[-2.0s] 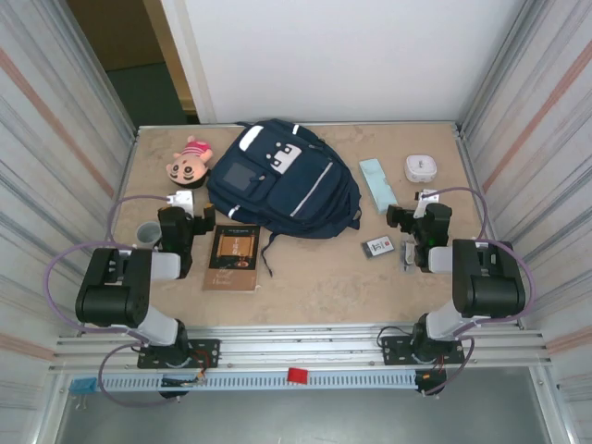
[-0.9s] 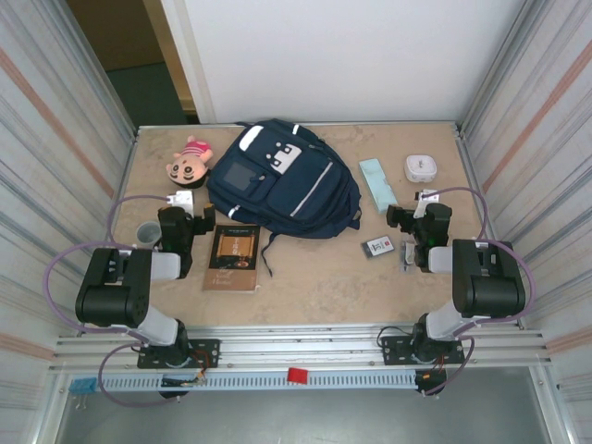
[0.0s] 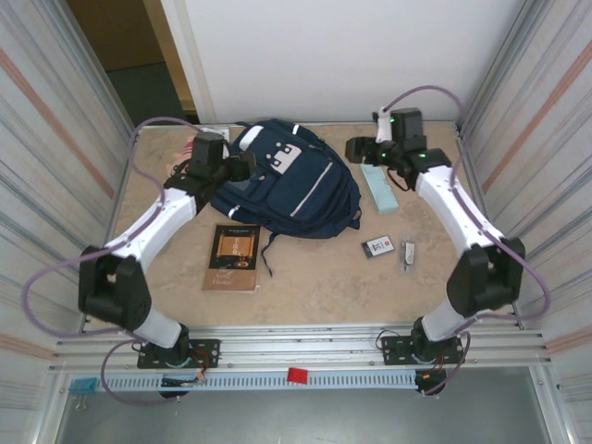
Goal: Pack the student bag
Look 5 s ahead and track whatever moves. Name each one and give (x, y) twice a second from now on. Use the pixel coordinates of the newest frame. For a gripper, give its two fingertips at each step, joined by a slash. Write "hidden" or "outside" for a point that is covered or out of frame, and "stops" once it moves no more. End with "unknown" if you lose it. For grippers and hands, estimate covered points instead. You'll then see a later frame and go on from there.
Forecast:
navy blue backpack: (284, 180) (288, 180) (294, 195) (292, 204) (288, 206) (287, 207) (287, 207) (290, 205) (290, 204) (289, 201) (282, 200)
brown and black book: (233, 258) (233, 258) (226, 263) (220, 270) stops
robot's left gripper: (225, 159)/(249, 157) (241, 197)/(261, 195) (248, 194)/(268, 193) (251, 187)/(271, 184) (252, 201)/(271, 198) (255, 179)/(279, 184) (305, 215)/(310, 240) (316, 216)/(318, 244) (328, 203)/(334, 231) (328, 205)/(336, 232) (324, 213)/(324, 215)
robot's right gripper: (352, 147)/(375, 147) (329, 197)/(348, 199) (313, 238)/(332, 240) (329, 205)/(348, 212) (318, 226)/(335, 231) (320, 218)/(340, 225) (346, 220)/(364, 227) (348, 227)/(365, 234) (353, 229)/(371, 236) (361, 229)/(378, 237) (362, 231)/(378, 239)

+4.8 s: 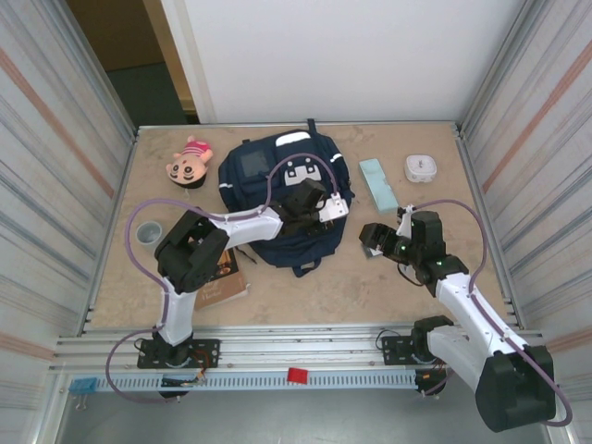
navy blue backpack: (286, 198) (277, 203) (272, 203) (267, 204) (267, 205) (268, 207) (266, 206) stops
robot's left gripper: (328, 211)/(330, 218) (303, 195)/(304, 196) (285, 190)/(285, 192) (284, 191)/(284, 192) (284, 191)/(284, 193) (290, 190)/(297, 220) (289, 205)/(291, 212) (274, 194)/(274, 196) (275, 195)/(275, 197) (275, 194)/(276, 196) (275, 190)/(275, 191)
robot's right gripper: (361, 232)/(378, 241) (359, 226)/(374, 227) (329, 223)/(340, 217) (320, 231)/(335, 217) (308, 223)/(311, 217) (308, 218)/(309, 218) (309, 216)/(310, 216) (336, 217)/(345, 209) (319, 215)/(326, 208) (319, 205)/(321, 203) (318, 210)/(318, 210)

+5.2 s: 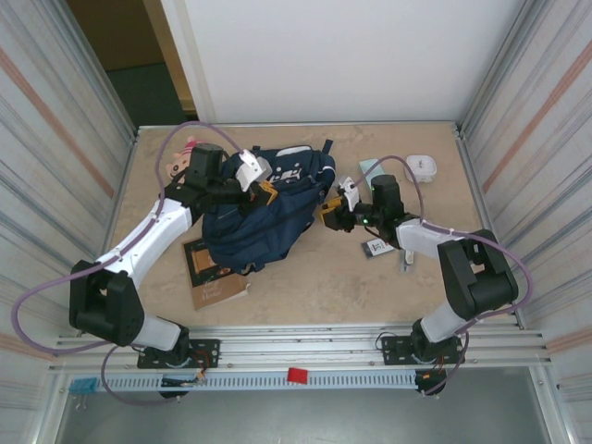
robot's right gripper: (319, 214)/(324, 208) (318, 209)/(326, 200) (320, 198)/(321, 197) (319, 204)/(320, 203) (315, 213)/(317, 212) (324, 208)/(331, 206) (322, 208)/(329, 208) (314, 203)/(320, 202) (312, 203)/(319, 200) (312, 204)/(313, 203) (307, 207)/(307, 207)

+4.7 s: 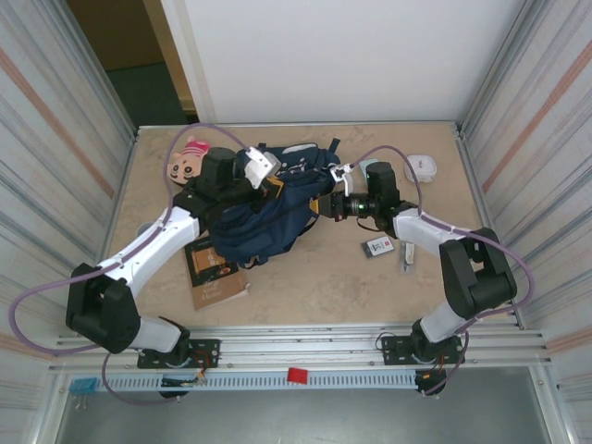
navy blue backpack: (271, 200) (272, 200) (274, 201) (277, 203) (280, 203) (281, 202) (281, 202) (280, 201) (281, 200) (285, 199) (290, 199)
robot's left gripper: (280, 180)/(281, 182) (284, 181)/(285, 183) (292, 180)/(294, 182) (291, 184)/(292, 186) (295, 192)/(296, 194) (288, 195)/(296, 206) (281, 233)/(294, 237) (282, 228)/(296, 231) (293, 227)/(293, 227) (270, 239)/(270, 239) (289, 237)/(290, 237)
robot's right gripper: (311, 205)/(312, 205) (305, 212)/(305, 212) (307, 214)/(307, 214) (323, 199)/(333, 205) (313, 194)/(320, 209) (308, 198)/(308, 198) (305, 198)/(305, 198) (302, 198)/(302, 198) (305, 198)/(305, 198) (318, 184)/(320, 189) (329, 197)/(337, 212)

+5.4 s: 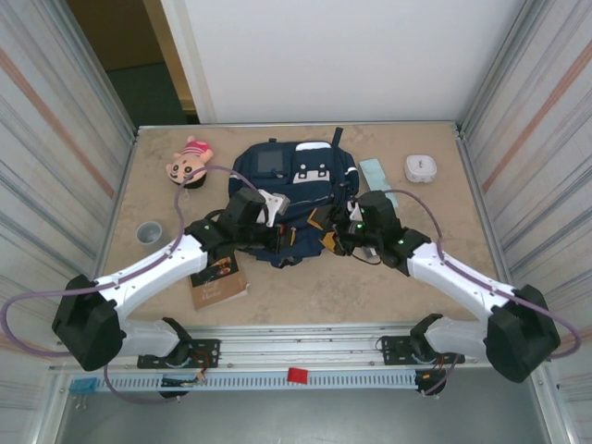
robot's left gripper: (293, 235)/(294, 235) (298, 239)/(298, 240) (277, 243)/(277, 243) (283, 246)/(283, 247) (285, 245)/(285, 245) (262, 228)/(263, 228) (235, 213)/(246, 212) (219, 211)/(235, 206) (237, 219)/(251, 213) (250, 225)/(264, 220) (228, 221)/(245, 212)
robot's right gripper: (310, 220)/(320, 236) (317, 218)/(317, 219) (342, 197)/(347, 204) (314, 229)/(331, 204) (300, 250)/(302, 232) (316, 225)/(316, 224) (322, 211)/(322, 211) (291, 219)/(291, 212) (289, 198)/(298, 191) (300, 218)/(309, 220) (286, 198)/(300, 201)

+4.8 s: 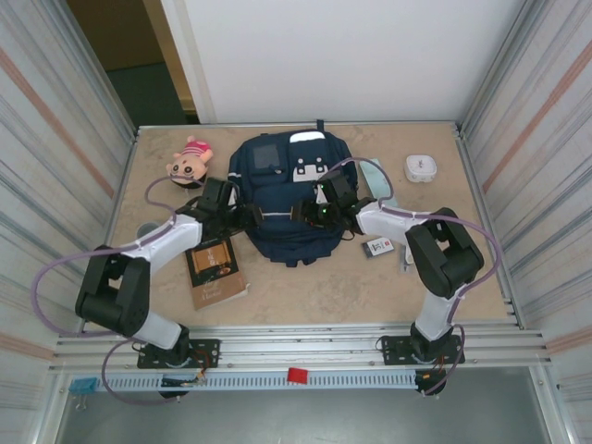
brown and black book: (216, 269) (216, 269) (216, 269) (216, 268) (216, 268) (225, 263) (227, 261) (232, 260) (235, 259) (235, 258) (238, 254)
robot's left gripper: (244, 222)/(260, 216) (196, 249)/(212, 235) (195, 278)/(210, 263) (199, 273)/(214, 258) (191, 281)/(206, 266) (200, 277)/(214, 262) (197, 281)/(212, 265) (202, 280)/(215, 267) (204, 278)/(216, 266) (208, 276)/(220, 264) (217, 268)/(227, 257)
robot's right gripper: (294, 215)/(306, 218) (247, 221)/(263, 222) (232, 265)/(248, 263) (249, 262)/(260, 260) (236, 257)/(253, 254) (233, 261)/(250, 258) (244, 260)/(251, 259) (241, 258)/(255, 256) (254, 258)/(270, 255) (259, 261)/(265, 260) (262, 259)/(266, 259)

